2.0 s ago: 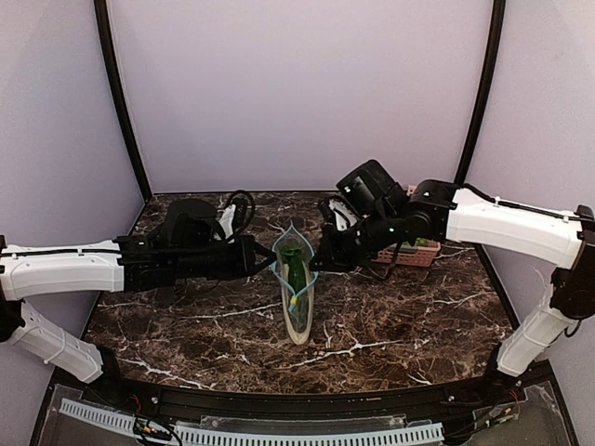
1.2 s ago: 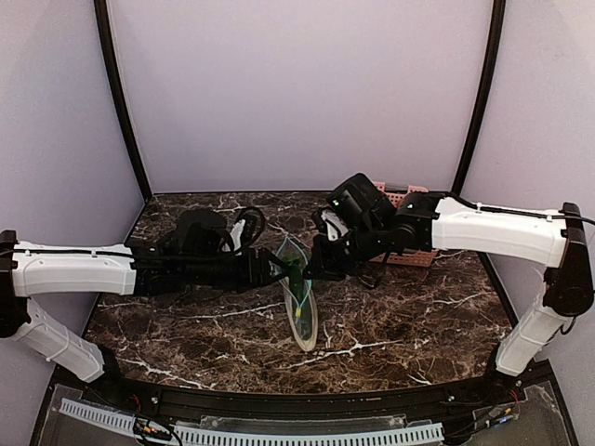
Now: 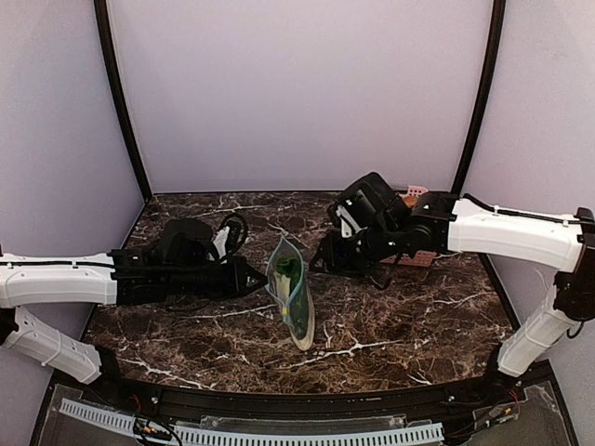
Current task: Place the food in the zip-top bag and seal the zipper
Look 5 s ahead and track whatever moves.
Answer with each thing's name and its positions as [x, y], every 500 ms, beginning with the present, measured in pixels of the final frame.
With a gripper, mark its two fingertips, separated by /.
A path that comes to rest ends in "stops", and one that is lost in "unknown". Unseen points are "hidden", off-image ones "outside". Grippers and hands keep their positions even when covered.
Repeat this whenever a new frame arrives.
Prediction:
clear zip-top bag with blue zipper: [292, 293] [287, 297] [279, 293] [270, 290] [275, 294] [274, 295] [272, 296] [272, 297] [272, 297] [297, 293] [310, 297]
bunch of green grapes: hidden hidden [411, 241] [411, 241] [411, 241] [411, 241] [411, 239] [412, 227] [416, 201] [389, 204] [353, 222]
long white leafy vegetable: [295, 306] [292, 306] [278, 304] [263, 301] [271, 302] [269, 303] [267, 304] [267, 304] [267, 305] [292, 301] [306, 305]
left gripper: [268, 279]/[268, 282] [266, 278]/[266, 281] [266, 274]/[266, 276] [266, 267]/[266, 270] [266, 268]/[266, 270] [265, 268]/[265, 271] [263, 270]/[263, 272] [262, 271]/[262, 274] [266, 270]/[266, 273] [291, 262]/[291, 265] [303, 267]/[303, 270]
right gripper: [310, 266]/[312, 271] [341, 229]/[346, 235] [386, 232]/[392, 238] [400, 235]/[409, 241] [401, 235]/[411, 241] [398, 235]/[407, 239] [401, 231]/[409, 234] [409, 214]/[413, 216] [417, 177]/[419, 181] [390, 170]/[391, 174] [348, 185]/[349, 189]

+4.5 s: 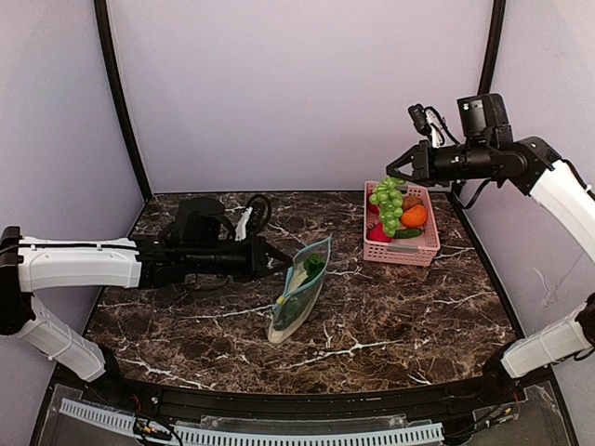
clear zip-top bag with blue zipper: [298, 293] [310, 297] [311, 298] [311, 298] [312, 297] [312, 298] [310, 304] [310, 308] stops
bunch of green grapes: [387, 204] [350, 224] [333, 232] [331, 243] [329, 253] [326, 263] [317, 285] [313, 303] [311, 306] [308, 302] [309, 309]
long white leafy vegetable: [294, 301] [307, 306] [307, 306] [307, 306] [307, 306] [306, 307] [305, 311] stops
left gripper: [293, 261]/[293, 264] [304, 268]/[304, 270] stops
right gripper: [388, 169]/[389, 174] [345, 186]/[346, 190] [328, 197]/[329, 201] [328, 210]/[329, 214] [327, 224]/[328, 227] [325, 236]/[326, 240] [311, 263]/[313, 266] [305, 286]/[308, 290] [299, 284]/[306, 289] [305, 276]/[312, 282] [304, 286]/[313, 292]

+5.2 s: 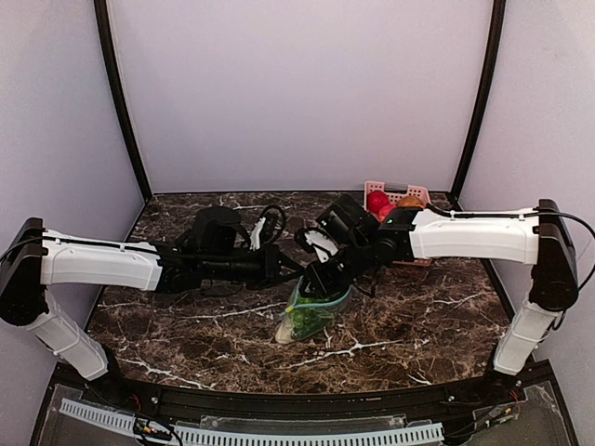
clear zip-top bag with blue zipper: [313, 309] [314, 301] [304, 295] [300, 293] [295, 290] [295, 290] [292, 290] [288, 290] [287, 291] [291, 292] [302, 294]
bunch of green grapes: [310, 313] [311, 300] [303, 294] [299, 292] [294, 289] [292, 289] [290, 289] [287, 290] [285, 291] [290, 293] [302, 292]
long green chili pepper: hidden hidden [405, 233] [405, 233] [405, 233] [403, 233] [407, 231] [411, 230] [419, 217] [426, 207] [410, 210]
long white leafy vegetable: [302, 313] [302, 306] [291, 301] [288, 299] [286, 298] [285, 298] [281, 299] [277, 299] [275, 299] [277, 301] [287, 303]
orange fruit: [413, 216] hidden [413, 216] [413, 216] [410, 217] [408, 217] [403, 215] [398, 213] stops
light red apple: [390, 215] hidden [390, 215] [390, 215] [390, 215] [389, 215] [383, 216] [377, 218] stops
left gripper: [305, 269]/[305, 272] [303, 269]/[303, 272] [296, 265]/[296, 268] [290, 265]/[290, 267] [284, 263]/[284, 266] [284, 263]/[284, 266] [281, 262]/[281, 264] [276, 260]/[276, 263] [276, 261]/[276, 264] [284, 265]/[284, 268] [299, 261]/[299, 264]
right gripper: [301, 292]/[311, 297] [310, 257]/[318, 264] [374, 228]/[382, 234] [404, 223]/[416, 231] [396, 222]/[416, 233] [394, 222]/[413, 232] [401, 221]/[414, 227] [409, 219]/[415, 222] [418, 201]/[424, 203] [425, 187]/[431, 189] [404, 185]/[407, 191]

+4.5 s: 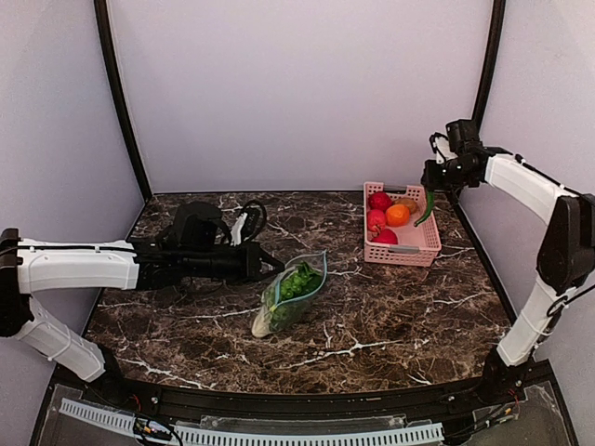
clear zip-top bag with blue zipper: [291, 293] [303, 294] [320, 306] [334, 318] [335, 319] [335, 319] [330, 316] [328, 315] [350, 319] [333, 314] [334, 314]
bunch of green grapes: [290, 294] [302, 291] [329, 308] [351, 324] [351, 324] hidden hidden hidden [370, 314] [351, 313] [352, 309]
long green chili pepper: [427, 206] [409, 210] [398, 227] [410, 241] [440, 236] [444, 238] [444, 239] [445, 242] [445, 262] [426, 295] [402, 330]
long white leafy vegetable: [277, 301] [287, 303] [300, 306] [310, 308] [310, 308] [308, 308] [304, 306] [304, 307] [327, 325] [303, 316] [306, 322]
left gripper: [284, 266]/[284, 269] [301, 261]/[301, 263] [316, 260]/[316, 264] [345, 280]/[345, 287] [382, 328]/[376, 339] [375, 340]/[367, 349] [366, 338]/[360, 344] [363, 331]/[359, 335] [368, 308]/[365, 311] [344, 301]/[342, 305] [349, 285]/[349, 288]
right gripper: [426, 187]/[431, 189] [402, 185]/[405, 191] [394, 199]/[395, 206] [409, 213]/[411, 220] [441, 208]/[443, 215] [444, 210]/[446, 217] [444, 210]/[446, 217] [444, 213]/[446, 220] [440, 232]/[441, 239] [410, 268]/[412, 274] [382, 307]/[384, 313]

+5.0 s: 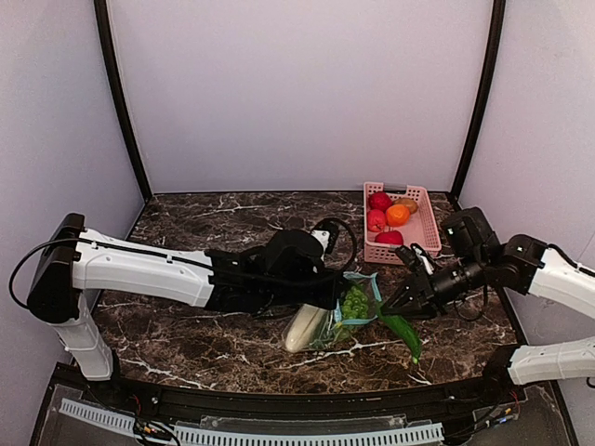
clear zip-top bag with blue zipper: [334, 314] [333, 319] [334, 320] [334, 322] [325, 319] [321, 318] [320, 318] [310, 315] [299, 313] [294, 314] [295, 317]
bunch of green grapes: [352, 308] [352, 315] [350, 315] [350, 315] [346, 314] [343, 314] [339, 313] [327, 311] [315, 308] [311, 310] [312, 313]
long green chili pepper: [402, 331] [376, 313] [364, 303] [368, 302] [372, 321] [407, 339] [437, 345] [436, 345] [435, 346] [431, 342] [411, 321]
long white leafy vegetable: [306, 322] [305, 325] [309, 329] [313, 334] [301, 328] [294, 324] [292, 325] [283, 323] [274, 321] [269, 323] [269, 325]
left gripper: [350, 284]/[350, 288] [350, 290]/[350, 293] [350, 290]/[350, 294] [348, 288]/[348, 292] [343, 288]/[343, 292] [338, 290]/[338, 294] [332, 290]/[332, 294] [319, 285]/[319, 288] [306, 280]/[306, 283] [303, 283]/[303, 285] [305, 286]/[305, 289]
right gripper: [381, 308]/[384, 313] [366, 294]/[369, 299] [356, 283]/[360, 289] [351, 279]/[356, 286] [349, 272]/[358, 283] [378, 298]/[388, 308] [405, 324]/[416, 333] [416, 332]/[427, 339] [426, 340]/[438, 346] [426, 339]/[436, 344] [408, 323]/[415, 328]

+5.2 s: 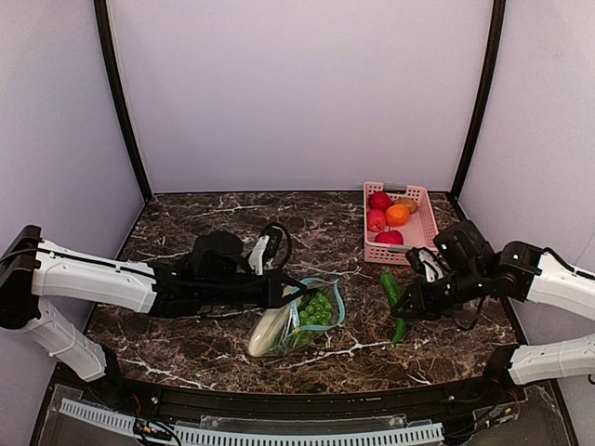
clear zip-top bag with blue zipper: [297, 318] [296, 322] [290, 326] [281, 336] [274, 336] [272, 336] [273, 336] [276, 334] [275, 331] stops
bunch of green grapes: [314, 314] [316, 319] [312, 323] [302, 333] [297, 337] [291, 338] [290, 340] [293, 341] [292, 338] stops
long green chili pepper: [394, 304] [360, 318] [336, 314] [313, 325] [306, 328] [303, 331] [304, 336] [310, 341] [308, 339] stops
long white leafy vegetable: [271, 326] [270, 327] [269, 332] [260, 345] [250, 346] [247, 344] [249, 339] [256, 331] [253, 329] stops
left gripper: [307, 287]/[307, 290] [312, 295]/[312, 298] [313, 296]/[313, 299] [309, 305]/[309, 308] [303, 308]/[302, 313] [265, 325]/[265, 330] [256, 321]/[256, 326] [265, 292]/[265, 296] [258, 293]/[258, 297] [246, 337]/[245, 341] [236, 348]/[235, 351]
right gripper: [393, 309]/[398, 315] [358, 322]/[364, 326] [337, 319]/[342, 322] [310, 316]/[316, 321] [305, 315]/[312, 321] [302, 320]/[309, 326] [304, 327]/[311, 333] [310, 334]/[316, 339] [310, 330]/[315, 336] stops

